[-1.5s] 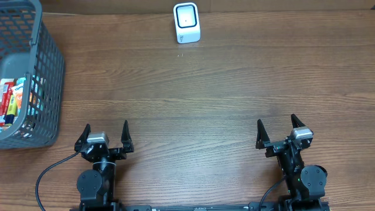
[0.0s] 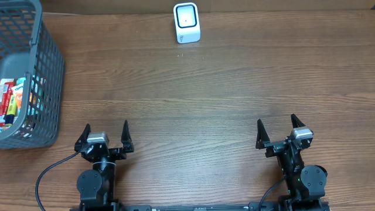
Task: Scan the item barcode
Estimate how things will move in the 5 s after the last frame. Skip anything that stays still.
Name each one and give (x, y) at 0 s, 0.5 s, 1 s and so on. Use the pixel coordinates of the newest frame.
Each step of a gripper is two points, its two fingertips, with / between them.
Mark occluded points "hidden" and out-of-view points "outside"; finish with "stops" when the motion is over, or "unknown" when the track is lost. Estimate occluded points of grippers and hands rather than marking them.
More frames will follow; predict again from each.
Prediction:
robot's left gripper: (93, 125)/(124, 122) (93, 125)/(124, 122) (93, 125)/(124, 122) (93, 125)/(124, 122) (93, 125)/(124, 122) (93, 125)/(124, 122) (93, 125)/(124, 122) (78, 116)/(116, 116) outside/(64, 151) outside/(10, 67) outside

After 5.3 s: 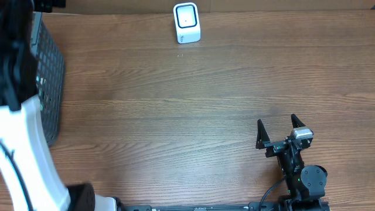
robot's left gripper: outside outside outside outside outside/(14, 80) outside/(25, 80) (18, 99)/(44, 89) (29, 105)/(51, 95) (33, 103)/(49, 96) stops

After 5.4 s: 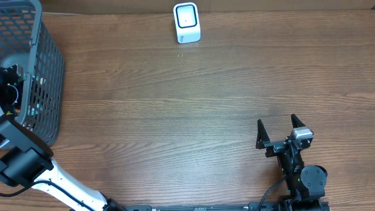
teal and orange tissue pack: (26, 96) (16, 88) hidden hidden (70, 59) (114, 68) (159, 77) (206, 92) (242, 106) (243, 108) (244, 110)
robot's left gripper: (34, 102)/(47, 96) (20, 92)/(33, 85) outside (7, 49)/(29, 44) (68, 57)/(88, 56) (107, 67)/(126, 69) (155, 75)/(172, 79) (213, 86)/(227, 94) (232, 100)/(244, 108) (237, 103)/(249, 111) (238, 107)/(250, 115)

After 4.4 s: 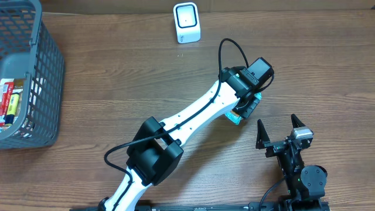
robot's left gripper: (236, 102)/(248, 109) (238, 107)/(249, 115) (232, 104)/(254, 120) (235, 95)/(259, 112) (222, 68)/(251, 85) (166, 59)/(197, 67) (141, 62)/(173, 66) (122, 57)/(155, 59) outside/(42, 26) outside outside

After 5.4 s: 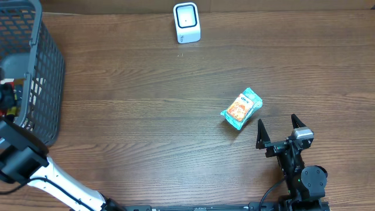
red stick sachet: (5, 103) hidden hidden hidden hidden hidden hidden hidden hidden (175, 86) (195, 109)
yellow highlighter: (12, 110) hidden hidden hidden hidden hidden hidden hidden hidden (173, 90) (196, 111)
white and brown snack bag: (20, 107) (20, 107) (20, 107) (18, 102) (12, 89) (14, 88) (22, 94) stops
robot's left gripper: outside/(28, 101) (10, 115)/(38, 109) (17, 115)/(33, 112) (22, 113)/(29, 111) (9, 94)/(16, 92) outside outside (48, 48)/(49, 48) (134, 60)/(135, 60) (181, 98)/(182, 98) (198, 119)/(199, 119)

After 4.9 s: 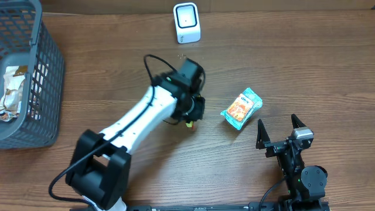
red stick sachet: (195, 109) hidden hidden hidden hidden (204, 112) stops
yellow highlighter: (194, 110) (203, 114) (204, 115) (205, 115) (206, 116) (209, 117) stops
robot's left gripper: (197, 115)/(198, 115) (202, 116)/(203, 116) (200, 116)/(201, 116) (204, 117)/(205, 117) (203, 118)/(208, 118) (200, 118)/(211, 118) (196, 108)/(212, 110) (145, 34)/(176, 39) outside/(9, 13) outside (3, 98)/(31, 85)

